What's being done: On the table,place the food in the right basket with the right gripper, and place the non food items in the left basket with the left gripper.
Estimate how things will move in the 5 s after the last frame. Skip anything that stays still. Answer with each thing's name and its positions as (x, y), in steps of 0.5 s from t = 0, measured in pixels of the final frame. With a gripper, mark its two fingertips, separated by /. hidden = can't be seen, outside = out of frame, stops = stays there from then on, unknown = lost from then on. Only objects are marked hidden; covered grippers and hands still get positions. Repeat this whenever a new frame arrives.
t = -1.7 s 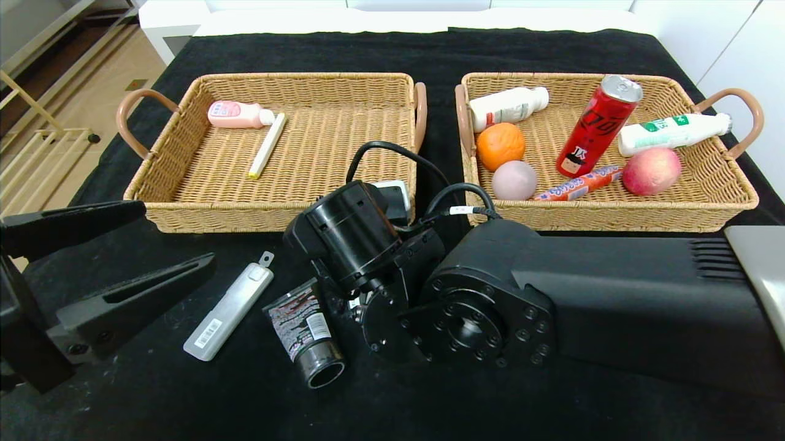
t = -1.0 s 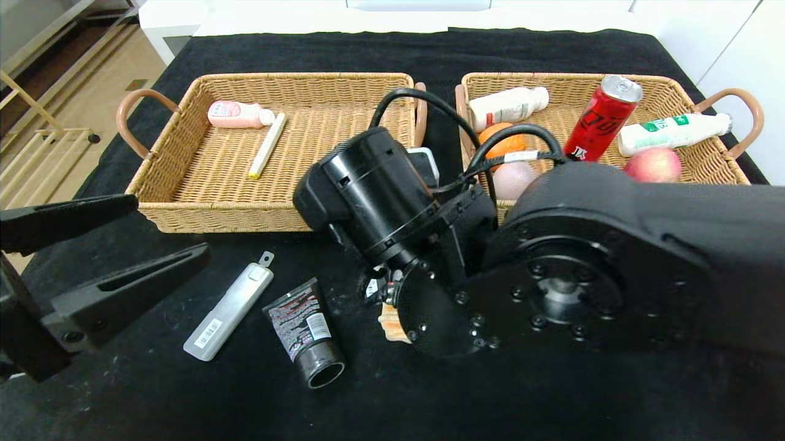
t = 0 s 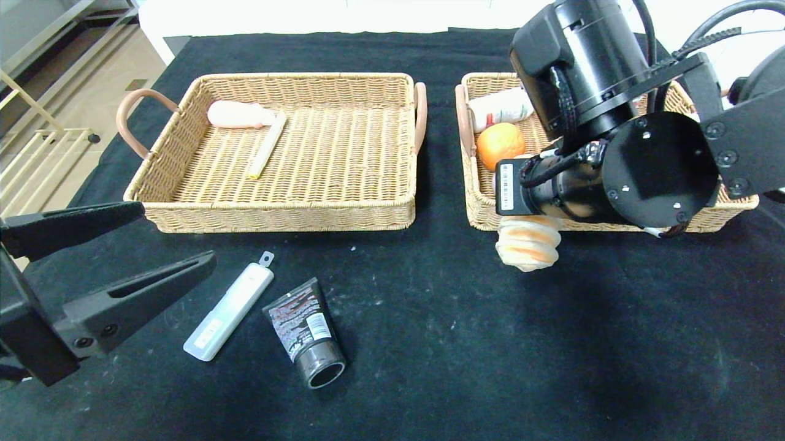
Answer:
striped bread roll: (532, 196) (537, 160) (543, 125) (543, 119) (542, 129) (539, 139) stops
robot's left gripper: (148, 209)/(214, 259) (155, 214)/(220, 265) (160, 217)/(225, 267) (167, 221)/(231, 272) (170, 223)/(234, 273) (171, 224)/(235, 274) (172, 223)/(235, 272) (173, 226)/(238, 279) (171, 225)/(236, 280) (178, 233)/(241, 289) (168, 232)/(239, 285)
robot's right gripper: (517, 193)/(531, 193) (538, 130)/(552, 129) (532, 105)/(545, 104) (536, 103)/(548, 102) (518, 107)/(557, 103) (504, 109)/(561, 104) (480, 131)/(546, 122) (434, 189)/(504, 170) (429, 293)/(483, 243) (482, 344)/(522, 275) (511, 349)/(541, 279)

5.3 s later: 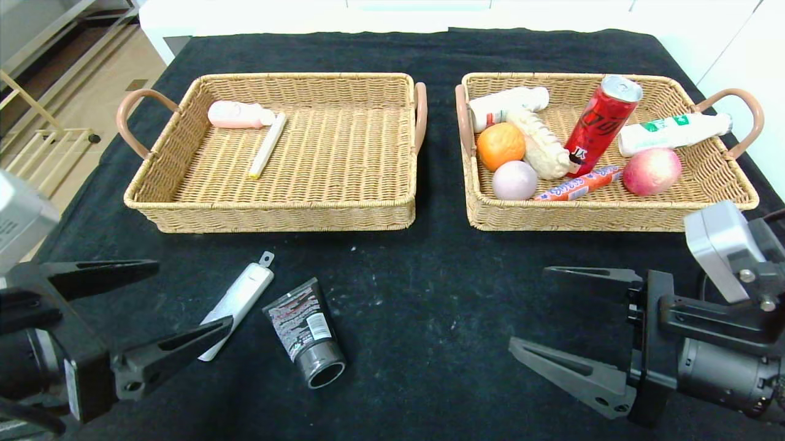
black cosmetic tube: (305, 332) (305, 332) (305, 332) (305, 332) (305, 332) (305, 332) (305, 332) (305, 334) (304, 336) (298, 319) (286, 280)
robot's left gripper: (162, 266)/(231, 321) (171, 290)/(243, 326) (213, 306)/(301, 288) (247, 337)/(332, 319) (265, 350)/(346, 333) (272, 357)/(351, 341) (276, 360)/(354, 344) (294, 360)/(338, 351) (297, 361)/(333, 355) (300, 361)/(336, 355) (293, 353)/(331, 347)

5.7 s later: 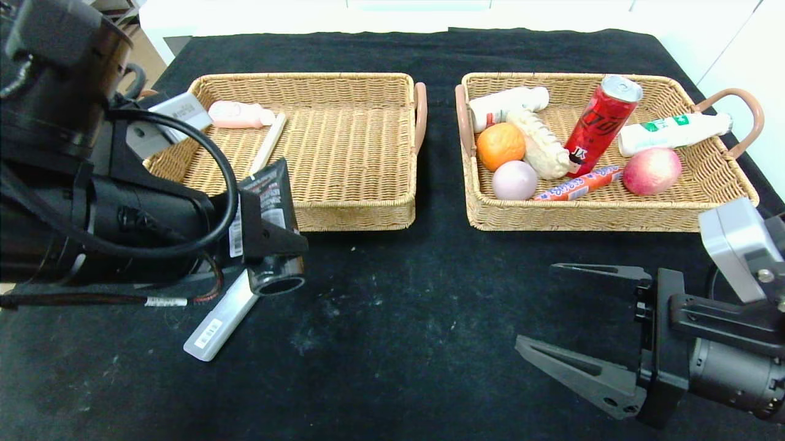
black cosmetic tube: (269, 228) (285, 187) (301, 146) (315, 124) (324, 140) (334, 155) (338, 162) stops
robot's left gripper: (268, 256)/(304, 247) (268, 168)/(304, 156) (295, 133)/(327, 122) (320, 150)/(348, 143) (326, 158)/(353, 151) (317, 162)/(362, 150) (309, 162)/(363, 149) (261, 167)/(327, 165) (199, 222)/(271, 239) (189, 297)/(258, 322) (197, 304)/(264, 323)
robot's right gripper: (523, 354)/(551, 278) (520, 358)/(549, 282) (520, 360)/(549, 283) (520, 360)/(549, 282) (521, 362)/(549, 283) (521, 362)/(549, 283) (523, 361)/(551, 282) (523, 364)/(551, 284) (519, 378)/(547, 291) (517, 387)/(544, 296) (515, 391)/(542, 300)

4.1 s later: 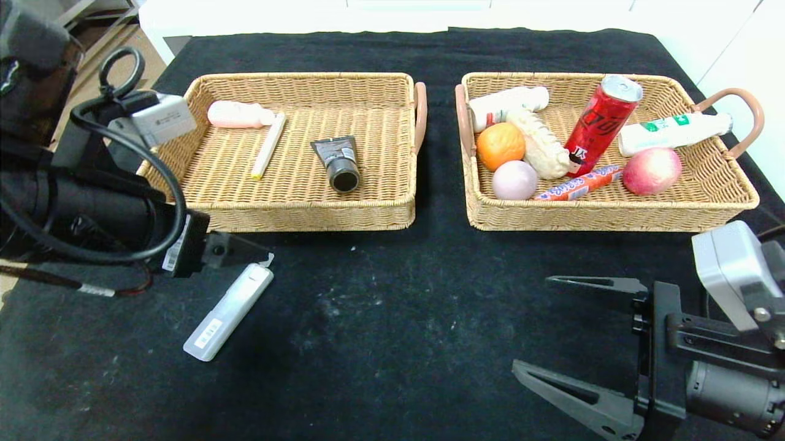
translucent plastic case: (229, 309) (229, 309) (229, 309) (229, 308) (229, 308) (228, 307) (229, 307) (228, 297) (226, 265) (232, 210) (253, 154)
robot's left gripper: (194, 233)/(265, 252) (194, 297)/(262, 321) (196, 303)/(263, 322) (203, 300)/(267, 315) (219, 305)/(253, 313) (226, 308)/(249, 313) (228, 309)/(251, 315) (229, 308)/(252, 314) (223, 286)/(247, 292) (223, 206)/(249, 209) (248, 156)/(273, 158)
robot's right gripper: (519, 379)/(547, 292) (517, 389)/(544, 298) (515, 391)/(541, 300) (511, 394)/(538, 303) (510, 396)/(537, 305) stops

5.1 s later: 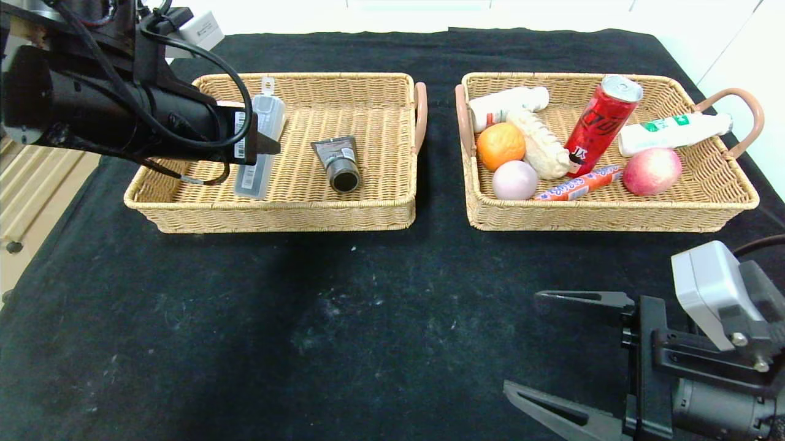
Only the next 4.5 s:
translucent plastic case: (260, 143) (273, 134) (276, 153) (275, 169) stops
robot's left gripper: (253, 147)/(278, 149) (267, 137)/(290, 138) (273, 137)/(307, 139) (266, 140)/(316, 142) (244, 142)/(305, 145) (161, 184)/(238, 192) (43, 238)/(133, 253) outside outside outside
robot's right gripper: (510, 400)/(536, 308) (511, 399)/(537, 306) (513, 398)/(539, 305) (513, 398)/(539, 305) (516, 384)/(544, 296) (555, 318)/(588, 254) (680, 340)/(718, 287) outside outside outside

